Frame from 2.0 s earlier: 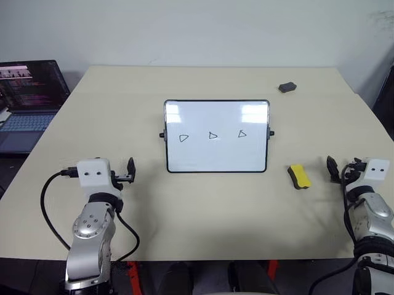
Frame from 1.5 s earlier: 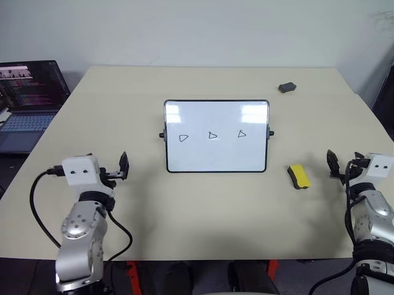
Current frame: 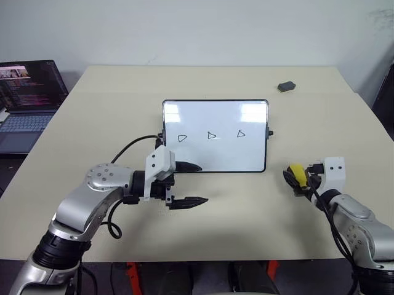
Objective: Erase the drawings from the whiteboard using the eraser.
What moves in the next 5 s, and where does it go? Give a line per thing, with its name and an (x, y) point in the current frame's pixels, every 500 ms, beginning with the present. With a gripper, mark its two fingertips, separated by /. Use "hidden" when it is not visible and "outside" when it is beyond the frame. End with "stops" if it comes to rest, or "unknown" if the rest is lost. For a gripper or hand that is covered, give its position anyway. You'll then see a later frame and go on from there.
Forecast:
yellow and black eraser: (299, 176) (299, 176) (299, 176) (299, 176) (299, 176) (300, 176) (301, 171) (300, 154) (295, 139) (282, 132) (268, 126)
left gripper: (202, 169)/(208, 200) (203, 167)/(211, 198) (204, 169)/(211, 199) (203, 171)/(209, 201) (203, 171)/(209, 202) (202, 172)/(208, 202) (202, 171)/(210, 200) (202, 165)/(211, 193) (197, 157)/(210, 183) (188, 151)/(203, 176) (185, 144)/(202, 168)
right gripper: (284, 171)/(308, 167) (284, 167)/(309, 164) (284, 167)/(309, 164) (283, 168)/(307, 164) (286, 170)/(306, 168) (290, 169)/(303, 167) (290, 165)/(303, 163) (289, 148)/(303, 146) (284, 133)/(299, 131) (270, 127)/(285, 124) (255, 121)/(270, 117)

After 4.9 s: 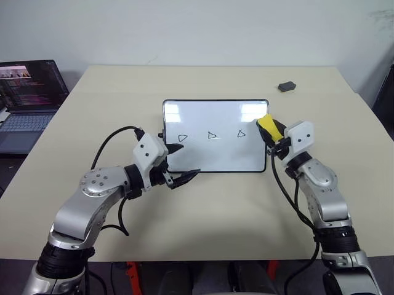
yellow and black eraser: (270, 128) (260, 120) (243, 144) (254, 136) (249, 143) (253, 142) (262, 141) (247, 134) (233, 128) (219, 149) (220, 126)
left gripper: (184, 146)/(201, 170) (189, 136)/(206, 162) (192, 139)/(209, 162) (187, 144)/(204, 167) (187, 146)/(204, 168) (184, 149)/(201, 170) (170, 152)/(190, 170) (166, 150)/(186, 167) (162, 147)/(183, 164) (166, 144)/(187, 162) (169, 145)/(189, 163)
right gripper: (257, 122)/(272, 119) (247, 116)/(262, 111) (232, 141)/(244, 135) (244, 134)/(256, 127) (239, 141)/(251, 134) (243, 140)/(255, 134) (250, 138)/(264, 131) (235, 132)/(249, 124) (220, 126)/(234, 118) (210, 151)/(219, 140) (212, 128)/(221, 118)

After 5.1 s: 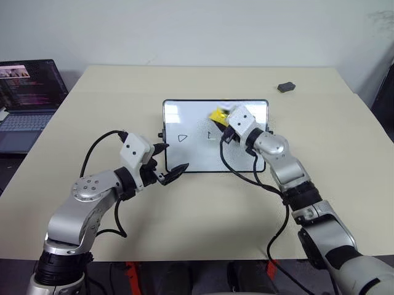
yellow and black eraser: (221, 119) (215, 149) (220, 119) (204, 148) (226, 157) (216, 148) (200, 146) (189, 158) (194, 124) (193, 152) (183, 116)
left gripper: (169, 145)/(189, 163) (171, 146)/(190, 165) (171, 146)/(190, 165) (171, 146)/(190, 165) (159, 150)/(180, 166) (141, 147)/(165, 160) (136, 146)/(160, 158) (137, 147)/(161, 160) (142, 149)/(164, 163) (143, 151)/(166, 165) (148, 154)/(169, 167)
right gripper: (213, 120)/(222, 111) (207, 153)/(214, 141) (211, 120)/(221, 110) (197, 152)/(204, 140) (213, 158)/(226, 148) (204, 149)/(215, 138) (190, 149)/(198, 137) (183, 163)/(186, 150) (186, 127)/(193, 116) (186, 156)/(191, 144) (176, 119)/(182, 108)

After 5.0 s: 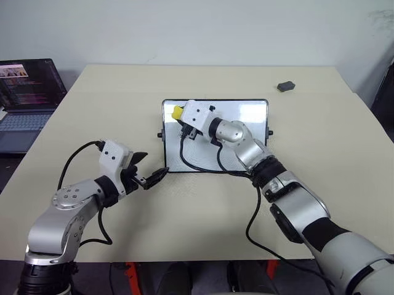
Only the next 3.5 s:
yellow and black eraser: (183, 116) (181, 135) (191, 152) (231, 161) (284, 174) (300, 176) stops
left gripper: (148, 154)/(169, 167) (149, 154)/(170, 168) (156, 150)/(176, 167) (186, 152)/(200, 178) (223, 161)/(229, 194) (230, 157)/(236, 189) (211, 148)/(223, 175) (172, 143)/(194, 159)
right gripper: (176, 119)/(182, 108) (175, 139)/(180, 127) (182, 156)/(189, 143) (220, 162)/(232, 152) (274, 171)/(288, 167) (289, 169)/(306, 166) (288, 160)/(310, 158) (294, 159)/(323, 157)

